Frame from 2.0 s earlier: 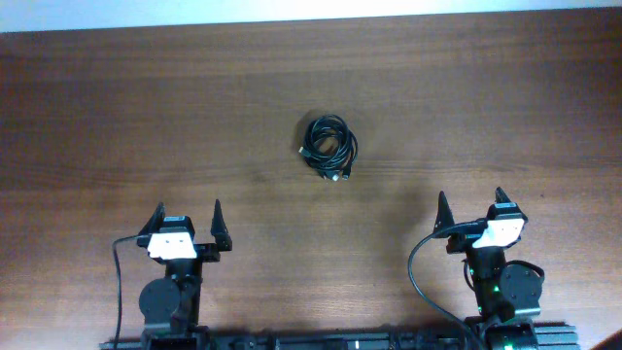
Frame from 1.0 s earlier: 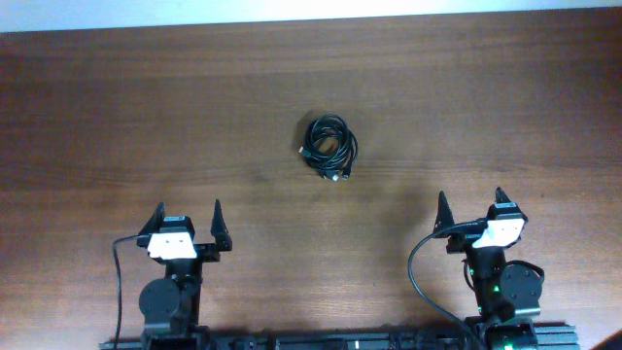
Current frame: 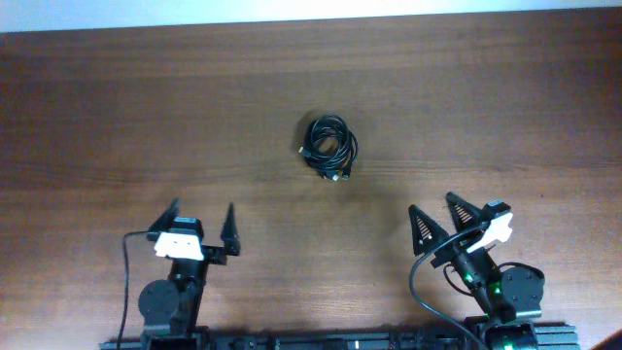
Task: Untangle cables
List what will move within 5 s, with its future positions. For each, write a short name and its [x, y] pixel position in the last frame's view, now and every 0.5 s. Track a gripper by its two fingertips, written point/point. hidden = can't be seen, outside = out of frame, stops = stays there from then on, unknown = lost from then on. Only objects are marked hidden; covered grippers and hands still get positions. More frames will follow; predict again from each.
black cable with small metal plugs: [329, 146] [329, 146] [329, 146] [329, 146] [329, 146] [329, 146] [328, 146] [328, 148] [319, 156] [313, 163] [313, 164]
black cable with bulky plug: [329, 147] [329, 147] [329, 147] [329, 147] [329, 147] [329, 147] [328, 147] [328, 151] [318, 157] [310, 162] [310, 162]
thin black USB cable: [329, 148] [329, 148] [329, 148] [329, 148] [329, 148] [329, 148] [328, 148] [328, 154] [318, 159] [310, 163] [310, 163]
left gripper: [177, 197]/[232, 202] [191, 181]/[252, 209] [257, 132]/[259, 139] [289, 128]/[294, 138] [286, 120]/[291, 128] [285, 122]/[290, 132] [285, 122]/[290, 132] [285, 123]/[290, 133] [285, 124]/[290, 134] [289, 126]/[289, 142] [304, 134]/[285, 171]
right gripper: [411, 205]/[449, 193] [430, 209]/[475, 184] [430, 190]/[421, 158] [351, 164]/[356, 150] [339, 122]/[340, 112] [320, 133]/[321, 122] [329, 133]/[329, 123] [321, 87]/[323, 78] [341, 80]/[342, 70] [354, 85]/[354, 74] [340, 131]/[341, 119]

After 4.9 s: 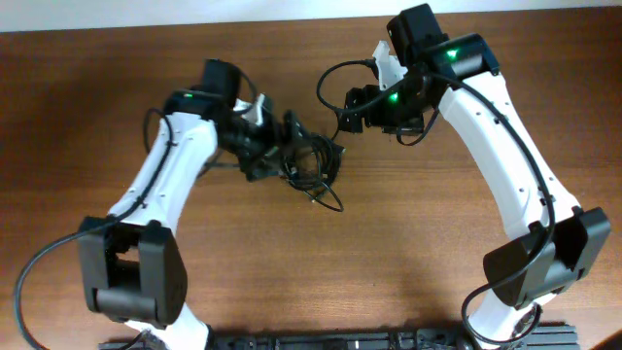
black cable with small metal plugs: [313, 163] [311, 166] [306, 136] [300, 102] [301, 53] [191, 63] [120, 86] [88, 94] [86, 93] [85, 93] [81, 89]
thin black USB cable: [310, 163] [311, 163] [315, 158] [320, 153] [316, 158] stops
left gripper: [304, 130]/[284, 171] [305, 148]/[291, 169] outside outside outside outside [53, 49]/[63, 58] [125, 59]/[132, 74] [188, 79]/[192, 99] [201, 88]/[204, 110] [187, 66]/[190, 87]
right gripper: [339, 129]/[340, 117] [343, 138]/[344, 126] [345, 142]/[348, 130] [348, 145]/[351, 133] [347, 154]/[350, 142] [345, 156]/[348, 144] [333, 162]/[334, 147] [328, 165]/[328, 148] stops

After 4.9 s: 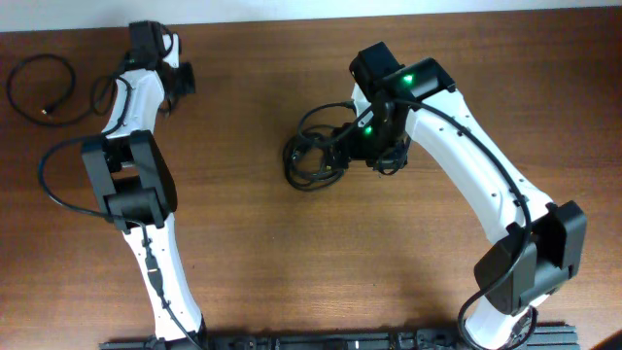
black cable with bulky plug: [315, 158] [315, 158] [315, 158] [315, 158] [315, 158] [313, 116] [298, 93] [284, 78] [278, 57] [261, 76] [169, 92]
thin black USB cable: [316, 158] [316, 158] [316, 158] [316, 158] [316, 158] [314, 126] [294, 127] [304, 154] [333, 172] [328, 178] [328, 178]
left gripper: [191, 70]/[194, 91] [167, 51]/[173, 72] [276, 78]/[284, 102] [330, 93]/[328, 123] [337, 126]/[330, 145] [308, 83]/[303, 92] [293, 19]/[284, 35] outside outside outside outside
right gripper: [329, 167]/[329, 150] [327, 166]/[327, 148] [389, 143]/[392, 117] [417, 135]/[420, 109] [423, 133]/[427, 109] stops

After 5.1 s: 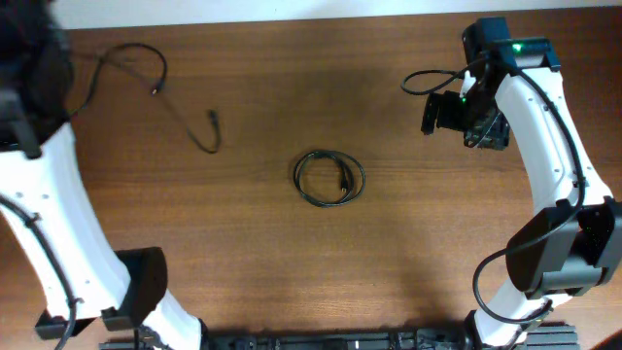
black cable with bulky plug: [151, 95] [117, 140] [96, 168] [94, 169] [92, 171] [89, 172] [86, 172] [83, 173] [77, 175] [74, 176] [72, 177]
left gripper: outside outside outside outside [70, 146]/[62, 158] [77, 141]/[71, 153] [85, 135]/[83, 147] [94, 129]/[94, 140] [45, 134]/[39, 154] [24, 154]/[24, 168] [21, 158]/[23, 168]

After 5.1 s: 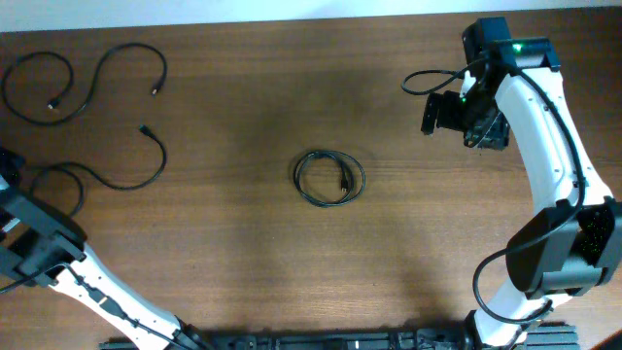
black cable with bulky plug: [72, 177] [72, 177] [72, 177] [72, 177] [72, 177] [71, 176] [70, 174] [68, 171] [66, 169] [66, 167] [68, 164]
left gripper: [21, 157]/[23, 167] [61, 155]/[58, 175] [44, 101]/[27, 138] [183, 97]/[191, 122] [163, 100]/[170, 122] [158, 102]/[160, 124] [149, 106]/[148, 127] [125, 120]/[125, 140] [100, 131]/[100, 150] [72, 127]/[72, 148] [71, 119]/[58, 145]

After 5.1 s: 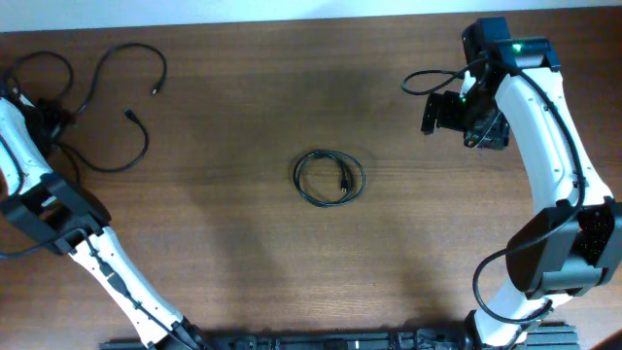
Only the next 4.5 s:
thin black USB cable: [328, 178] [328, 178] [328, 178] [328, 178] [328, 178] [294, 114] [119, 142] [71, 203] [52, 231] [37, 256]
left gripper: [72, 117]/[56, 144] [117, 67]/[94, 109] [182, 97]/[163, 129] [247, 127]/[232, 150] [312, 157]/[300, 170] [256, 68]/[253, 97] [24, 105]/[27, 131] outside outside outside

